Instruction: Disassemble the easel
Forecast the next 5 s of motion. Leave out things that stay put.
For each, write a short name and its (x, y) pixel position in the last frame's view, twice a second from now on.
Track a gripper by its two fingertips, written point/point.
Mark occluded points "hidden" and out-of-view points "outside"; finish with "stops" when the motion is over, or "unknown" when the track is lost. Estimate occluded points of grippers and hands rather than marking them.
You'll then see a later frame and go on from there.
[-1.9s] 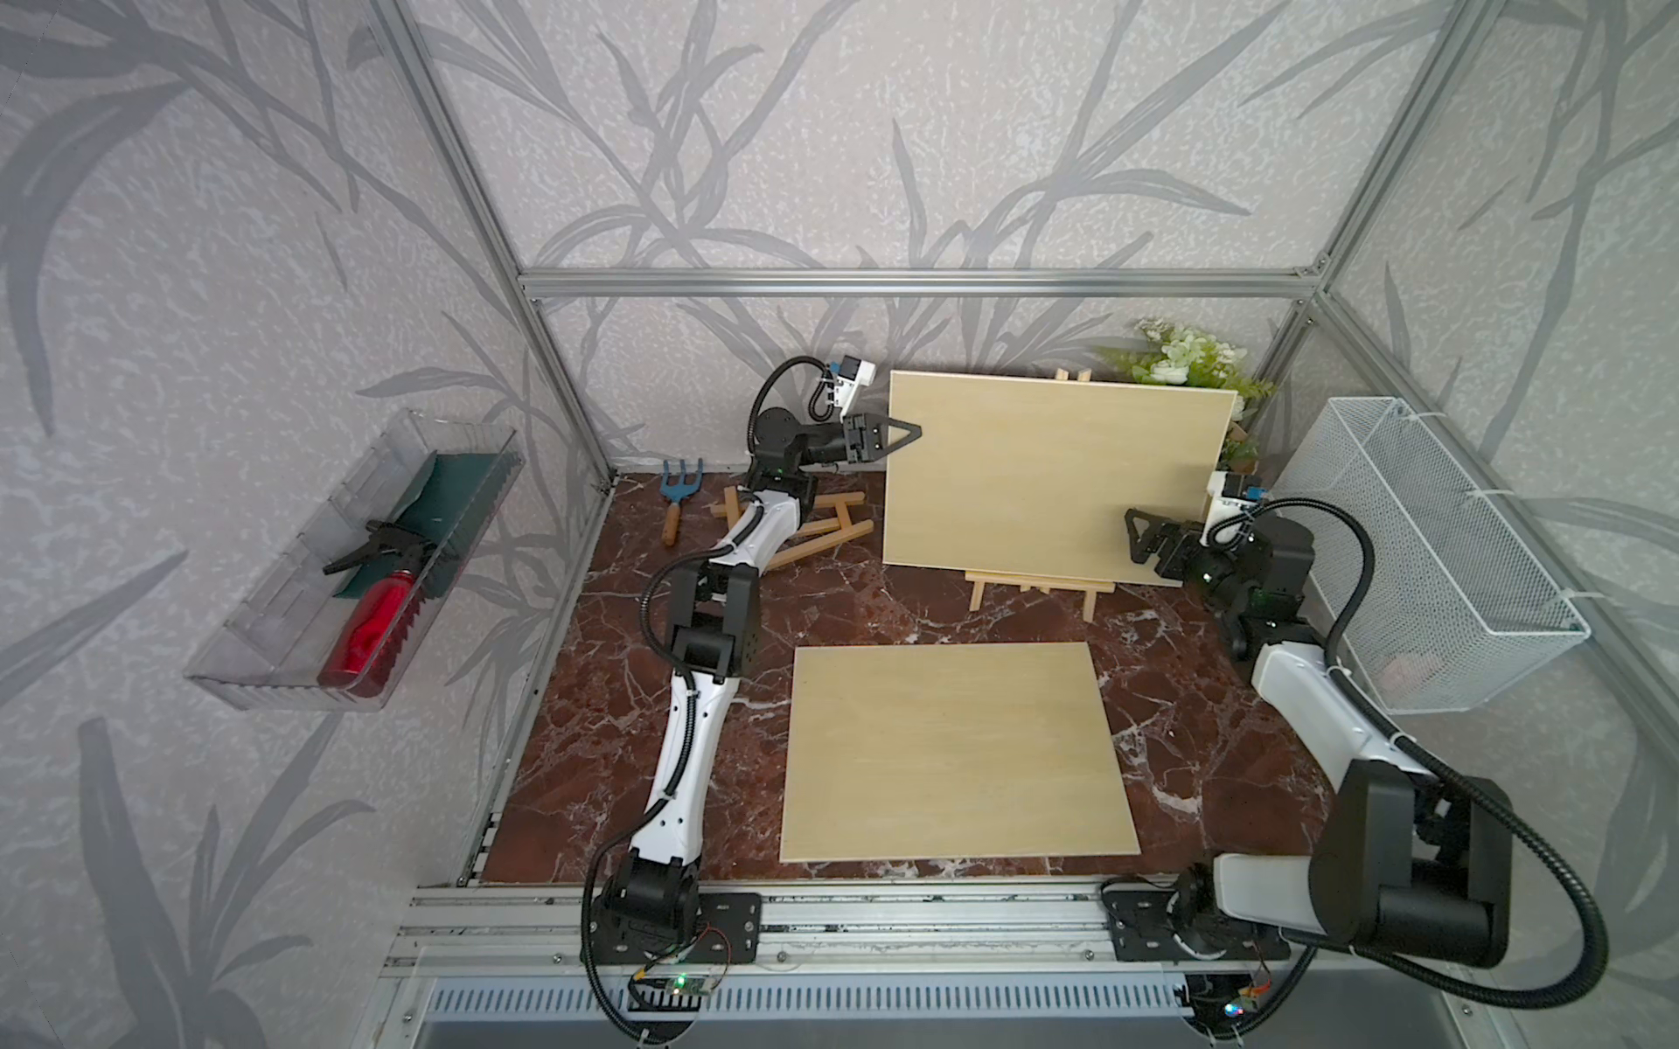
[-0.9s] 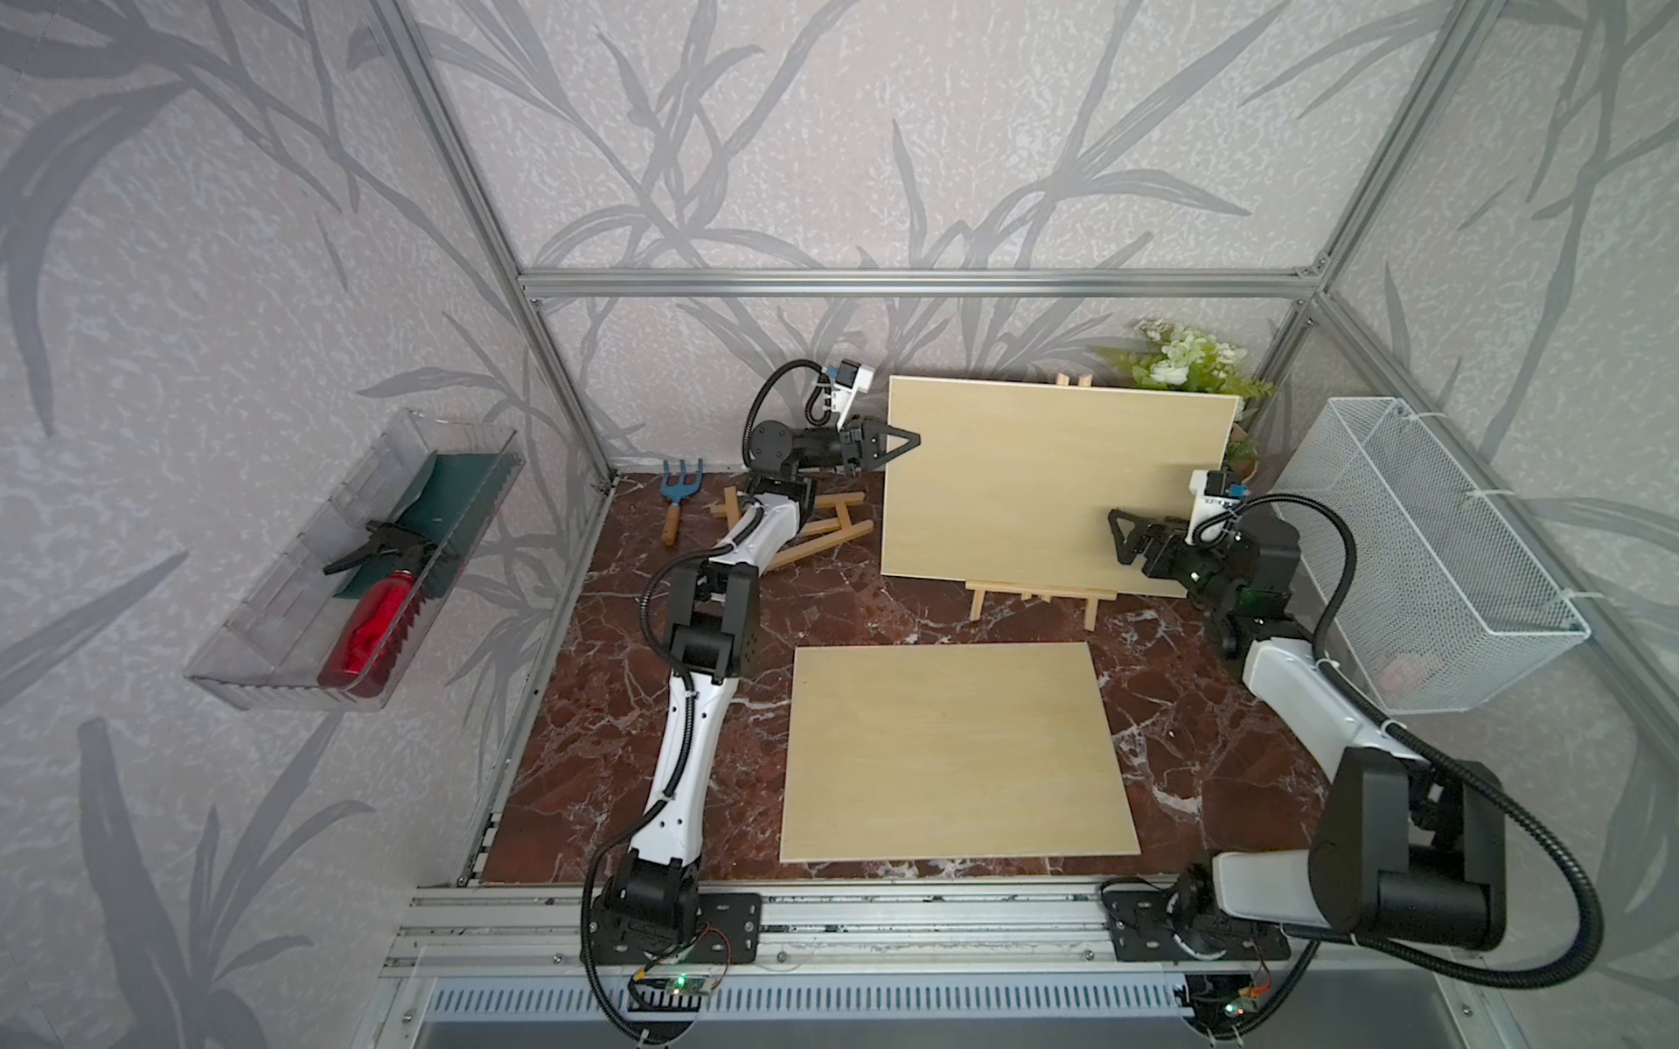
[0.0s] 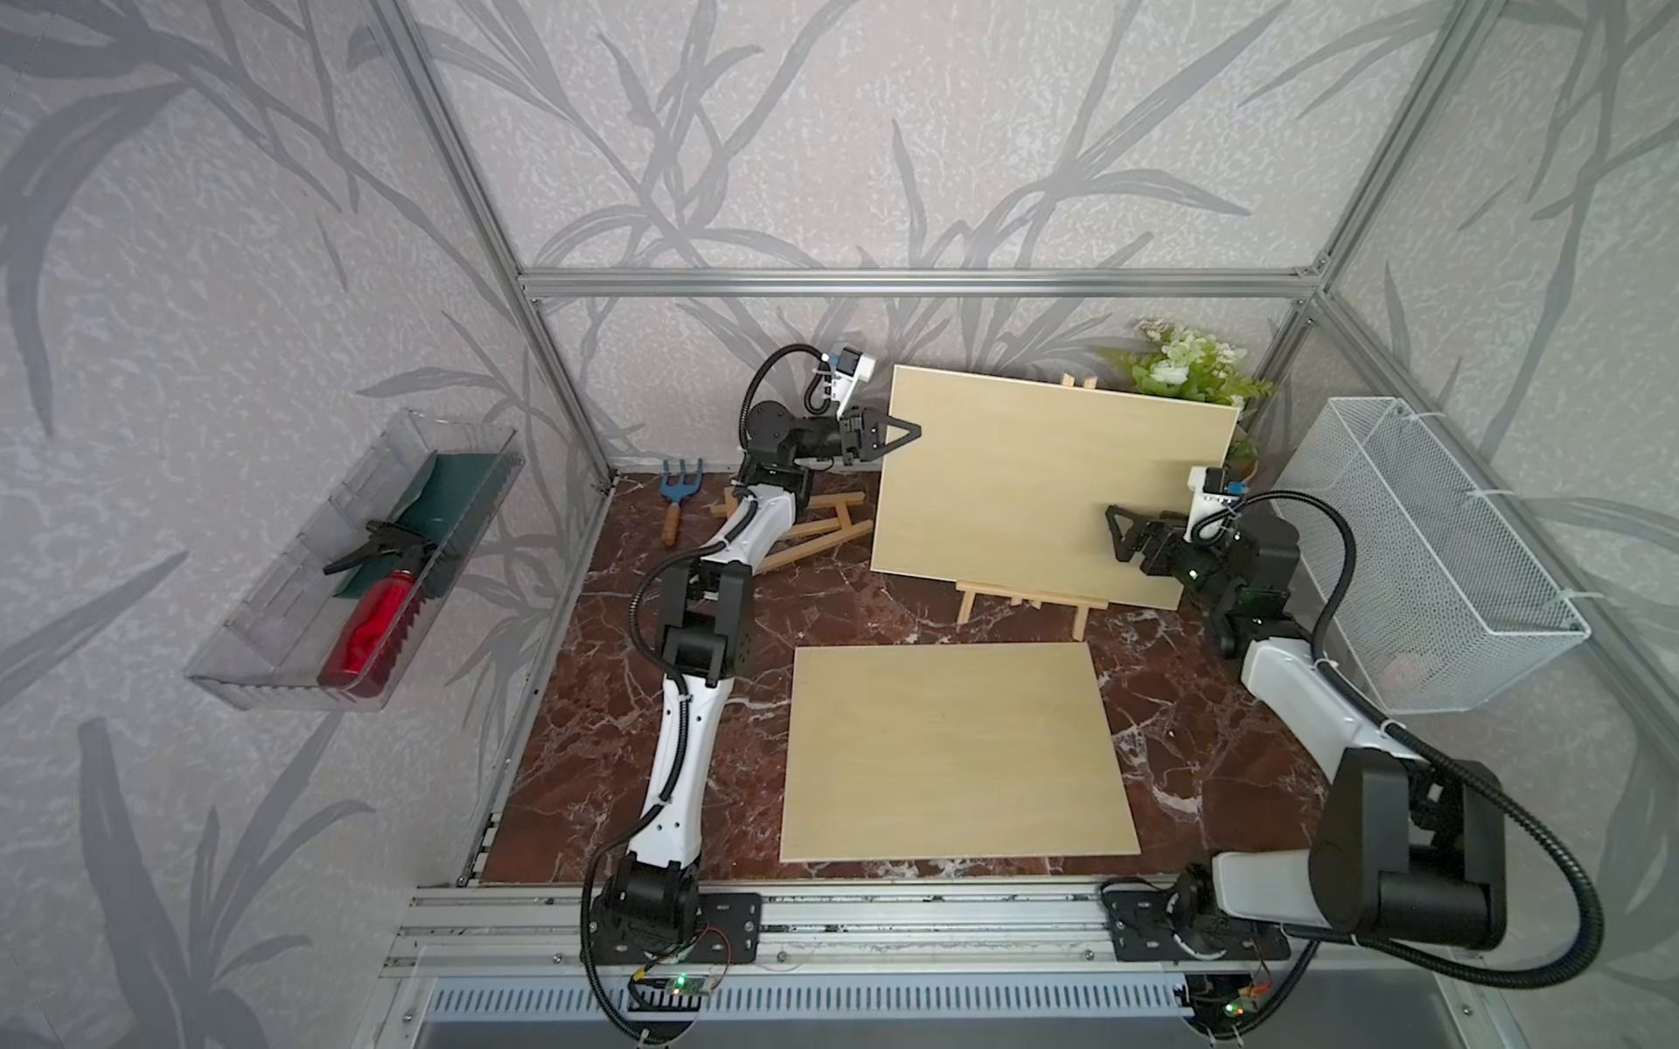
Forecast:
light plywood board: (1044, 488) (1042, 488) (1039, 488) (1037, 488) (1031, 478) (1024, 465) (1021, 447) (1005, 464) (981, 521) (953, 612) (955, 682)
robot's left gripper: (921, 427)/(920, 429) (921, 425)/(921, 427) (914, 424)/(914, 425) (913, 423)/(912, 425) (913, 398)/(913, 399) (904, 373)/(904, 374) (898, 336)/(898, 338) (878, 345)/(879, 346) (854, 422)/(857, 421) (822, 537)/(825, 536) (810, 631)/(812, 629)
robot's right gripper: (1110, 511)/(1160, 516) (1115, 507)/(1165, 512) (1157, 512)/(1197, 524) (1149, 502)/(1178, 511) (1145, 492)/(1164, 495) (1145, 473)/(1163, 476) (1162, 457)/(1180, 458) (1149, 468)/(1157, 470) (1122, 508)/(1122, 512) (1086, 571)/(1087, 581) (1075, 632)/(1092, 644)

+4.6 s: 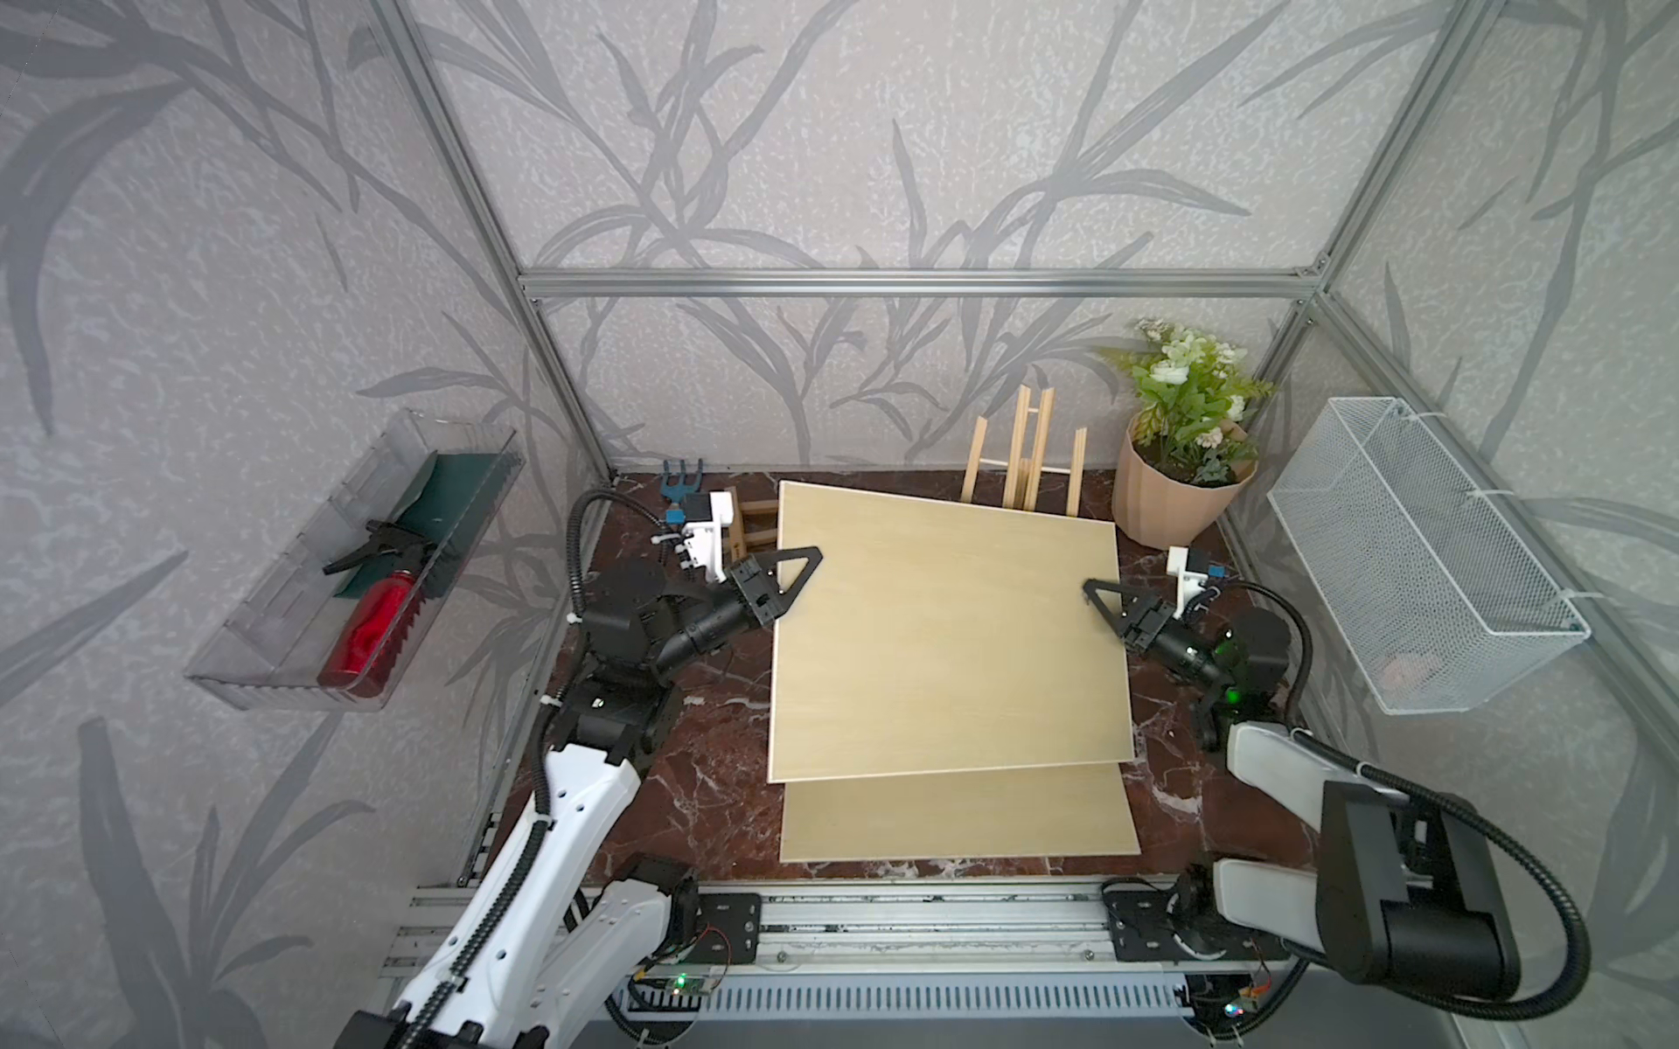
light plywood board: (950, 632) (956, 694) (962, 738) (969, 755) (975, 760) (978, 747) (977, 728) (972, 707) (968, 690) (960, 666) (958, 677)
large pale wooden easel: (1018, 511) (1018, 511) (1018, 511) (1018, 511) (1018, 511) (1018, 511) (1012, 507) (1007, 502) (1002, 496) (994, 483) (994, 483)
robot's left gripper: (819, 556)/(821, 555) (813, 641)/(815, 639) (820, 672)/(821, 669) (823, 694)/(825, 691) (831, 702)/(833, 699) (838, 686)/(840, 682) (836, 674)/(837, 669) (835, 659)/(837, 654) (833, 645)/(834, 640) (830, 621)/(831, 616) (827, 639)/(828, 635)
robot's right gripper: (1084, 584)/(1087, 595) (1073, 639)/(1094, 652) (1068, 663)/(1097, 680) (1070, 687)/(1106, 705) (1066, 710)/(1107, 732) (1066, 691)/(1114, 715) (1059, 676)/(1107, 700) (1053, 657)/(1101, 680) (1049, 636)/(1096, 656) (1042, 615)/(1088, 635) (1040, 620)/(1085, 641)

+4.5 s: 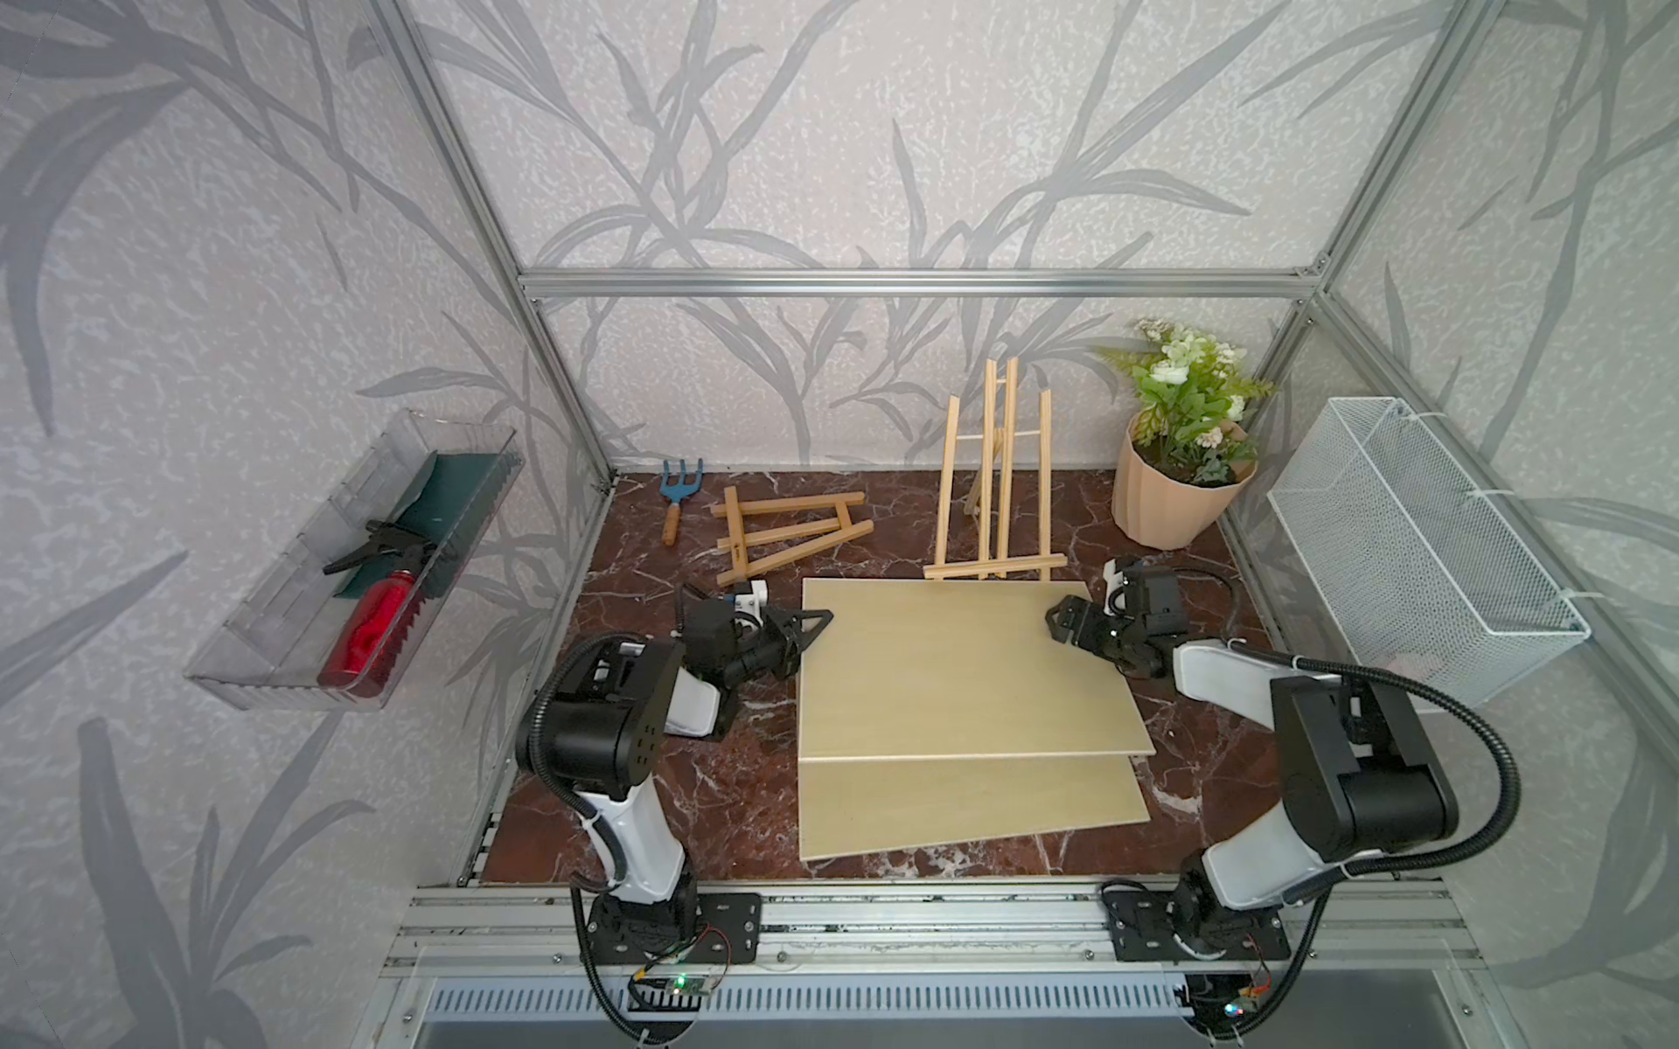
light plywood board: (960, 666) (958, 677) (955, 689) (952, 700) (950, 707) (953, 718) (955, 726) (953, 731) (952, 743) stops
robot's left gripper: (830, 621)/(831, 616) (827, 639)/(828, 635) (826, 661)/(827, 657) (809, 659)/(816, 643) (802, 668)/(811, 652) (807, 678)/(820, 663) (809, 686)/(828, 672) (808, 697)/(835, 684) (796, 719)/(833, 703) (797, 723)/(840, 709) (804, 712)/(852, 700)
robot's right gripper: (1042, 615)/(1088, 635) (1040, 620)/(1085, 641) (1041, 631)/(1087, 654) (1033, 636)/(1077, 658) (1028, 638)/(1072, 660) (1034, 651)/(1081, 673) (1036, 666)/(1085, 688) (1034, 665)/(1083, 687) (1033, 666)/(1080, 690) (1043, 669)/(1093, 695) (1036, 657)/(1085, 683)

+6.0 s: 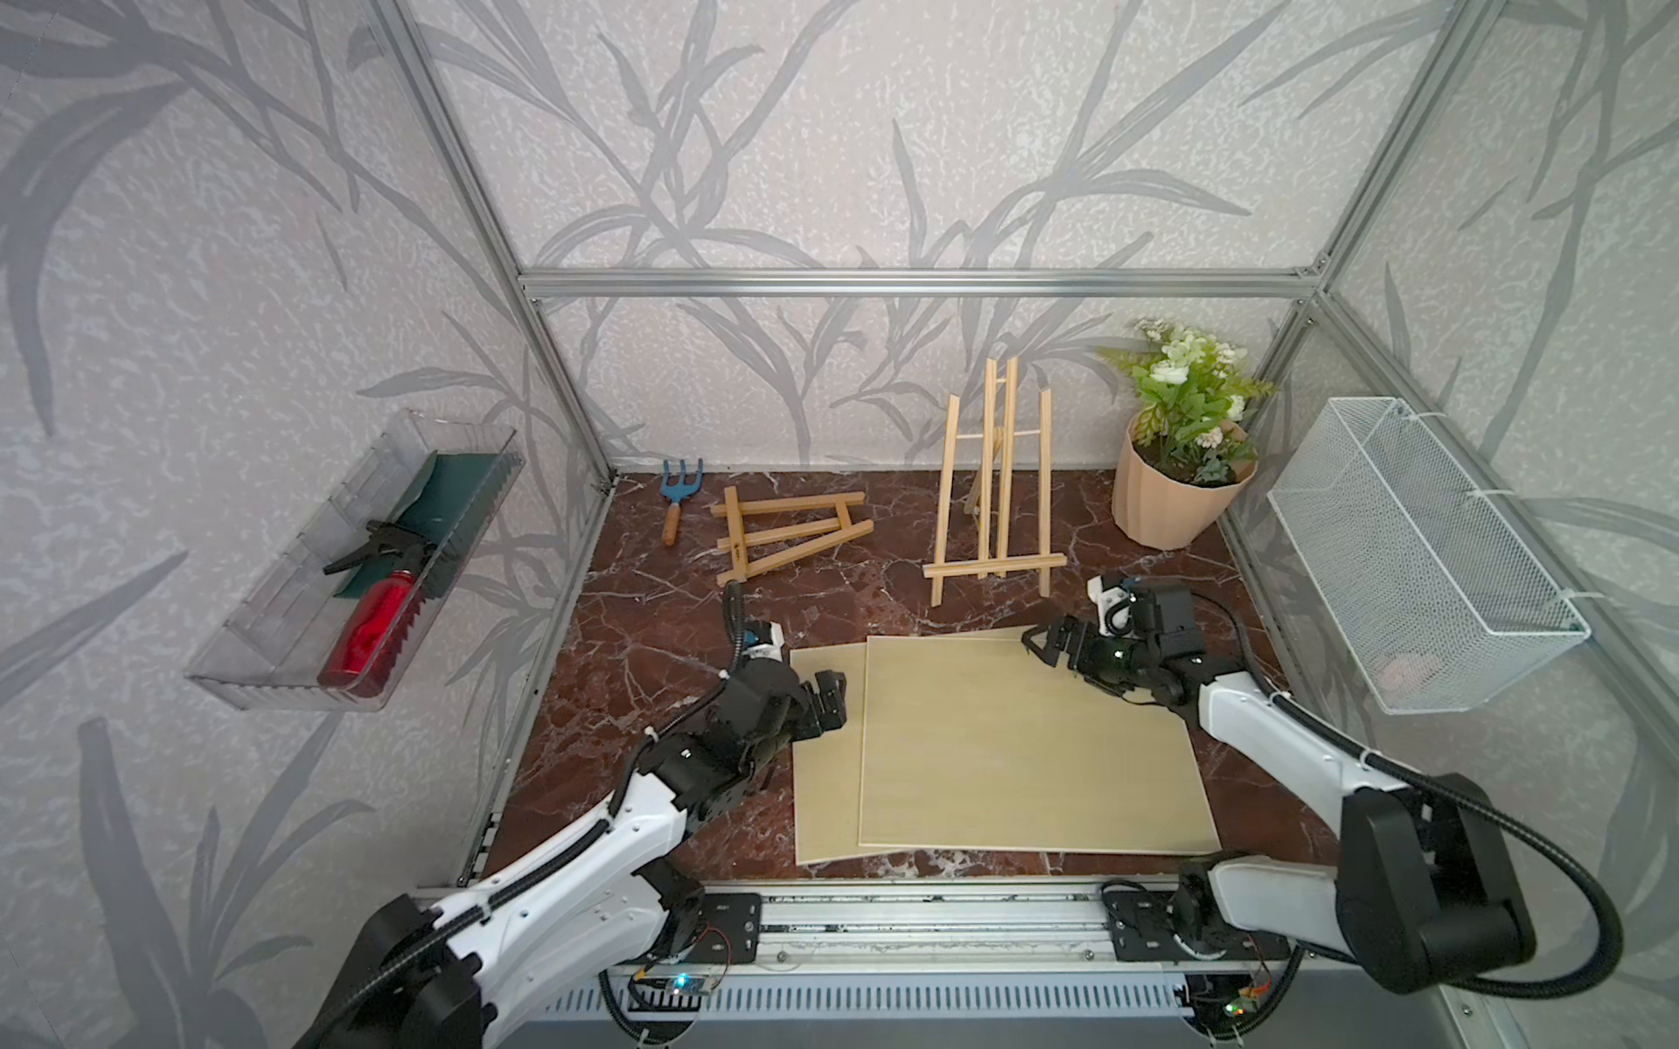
robot's left gripper: (778, 692)/(840, 679) (794, 640)/(851, 632) (797, 575)/(865, 583) (761, 598)/(829, 599) (762, 593)/(830, 595) (765, 591)/(832, 593) (765, 591)/(832, 593) (762, 590)/(829, 591) (773, 570)/(832, 561) (832, 468)/(865, 461) (894, 469)/(904, 467)
robot's right gripper: (1025, 639)/(1069, 662) (1032, 568)/(1077, 573) (991, 422)/(1047, 426) (960, 492)/(1013, 488) (960, 484)/(1002, 476) (965, 481)/(995, 474) (967, 484)/(994, 478) (977, 497)/(1004, 491) (994, 484)/(1019, 480) (967, 504)/(982, 494) (970, 503)/(982, 490)

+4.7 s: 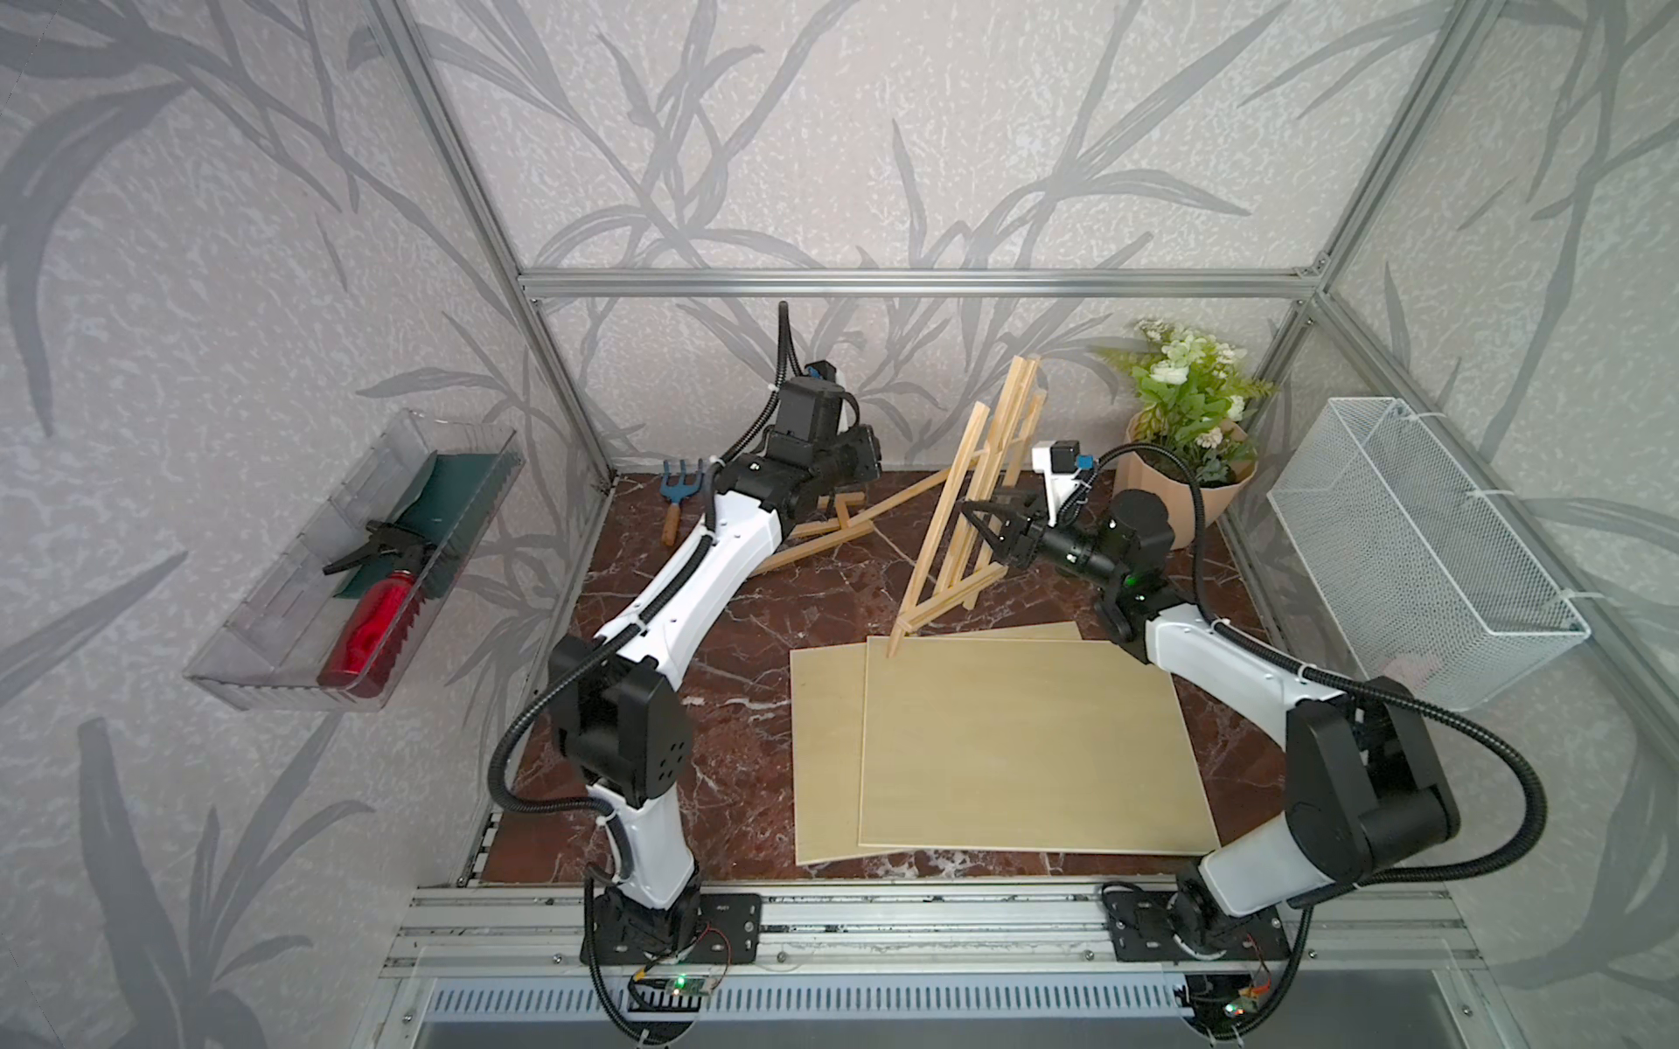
large pale wooden easel: (976, 504) (988, 500) (1002, 491) (1013, 488) (1013, 487) (1015, 486) (1019, 489) (1012, 493) (1003, 499) (985, 507) (977, 539)
robot's left gripper: (859, 446)/(877, 442) (916, 500)/(920, 498) (991, 524)/(993, 522) (1016, 509)/(1018, 508) (977, 526)/(979, 525) (988, 550)/(990, 550) (1011, 540)/(1013, 540) (882, 525)/(884, 524) (833, 558)/(837, 557) (817, 578)/(823, 577) (816, 578)/(822, 577)
robot's right gripper: (966, 505)/(979, 493) (980, 499)/(993, 488) (1001, 487)/(1012, 478) (1006, 482)/(1017, 474) (1013, 481)/(1023, 474) (1014, 480)/(1023, 473) (1015, 479)/(1024, 473) (1013, 479)/(1025, 479) (997, 475)/(1016, 480) (988, 483)/(1007, 494) (989, 512)/(1000, 535)

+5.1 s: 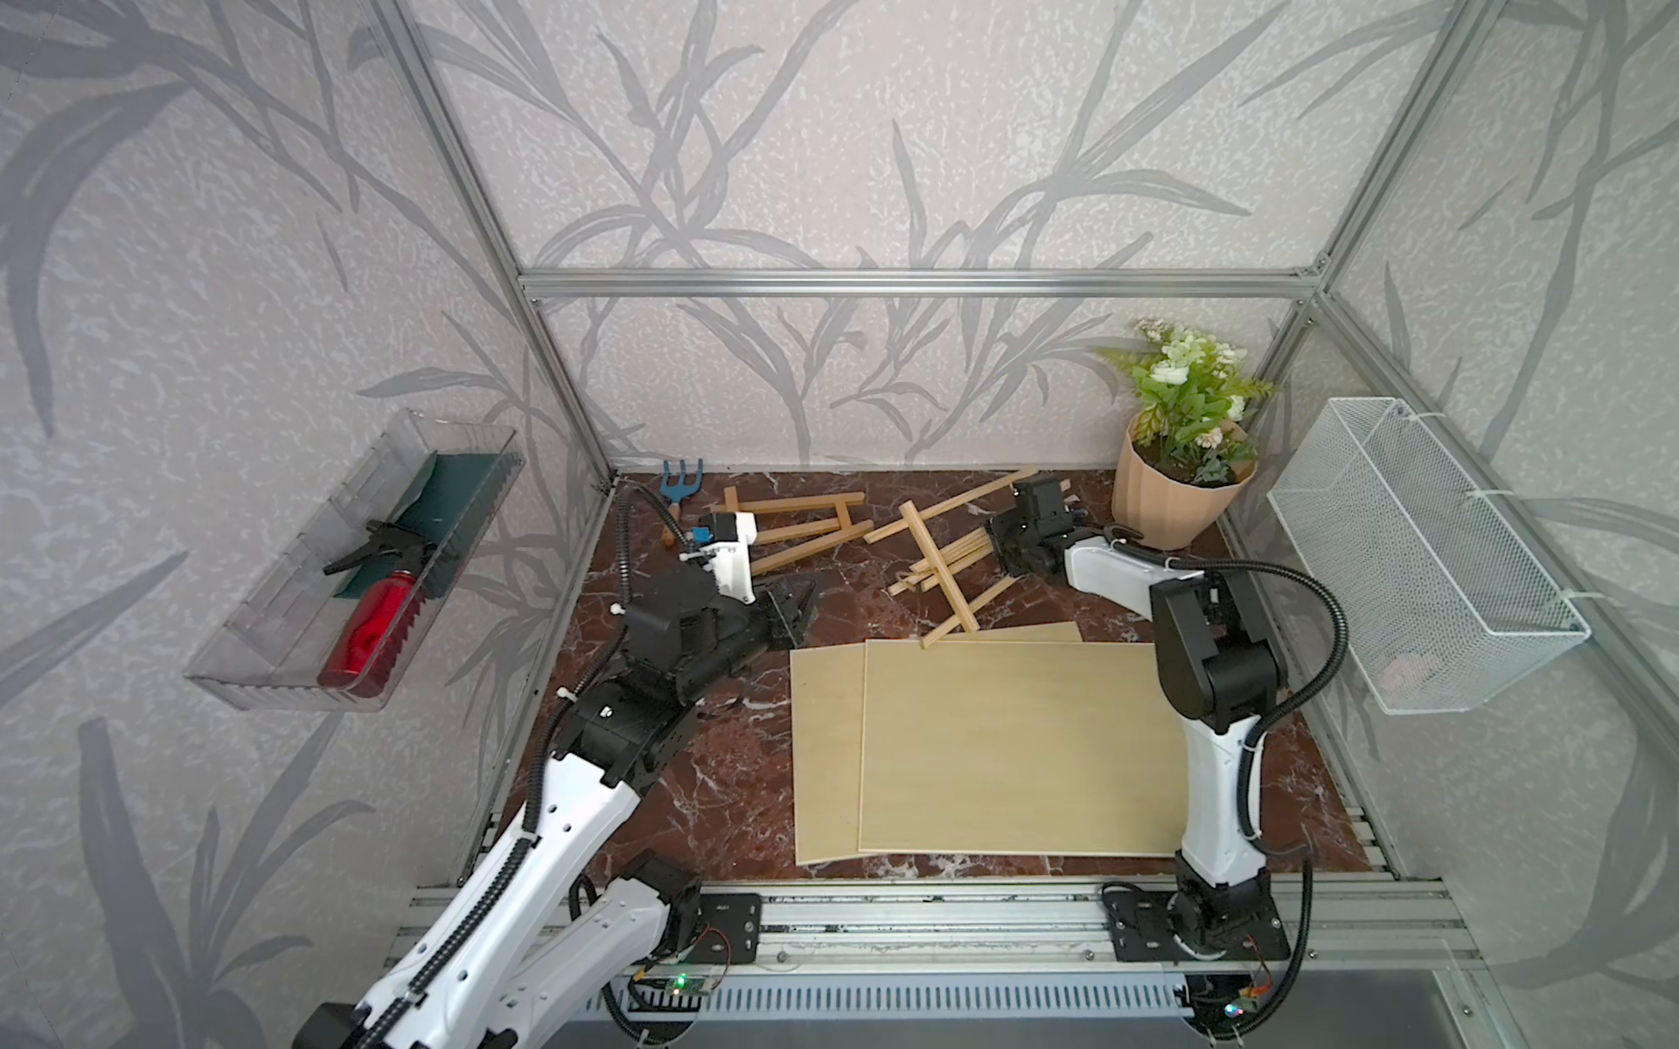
robot's left gripper: (815, 576)/(820, 575) (812, 575)/(817, 574) (811, 574)/(815, 573) (807, 572)/(811, 571) (800, 569)/(805, 568) (797, 568)/(802, 567) (790, 566)/(796, 565) (752, 568)/(786, 560) (665, 556)/(736, 536) (653, 554)/(731, 537) (634, 572)/(705, 553)
robot's right gripper: (991, 520)/(1000, 543) (1015, 520)/(1019, 561) (990, 513)/(1016, 562) (950, 515)/(1004, 517) (935, 609)/(969, 595) (931, 592)/(947, 587) (942, 571)/(952, 568) (936, 564)/(967, 558) (1016, 546)/(1079, 534) (1153, 593)/(1224, 616) (1121, 610)/(1190, 620)

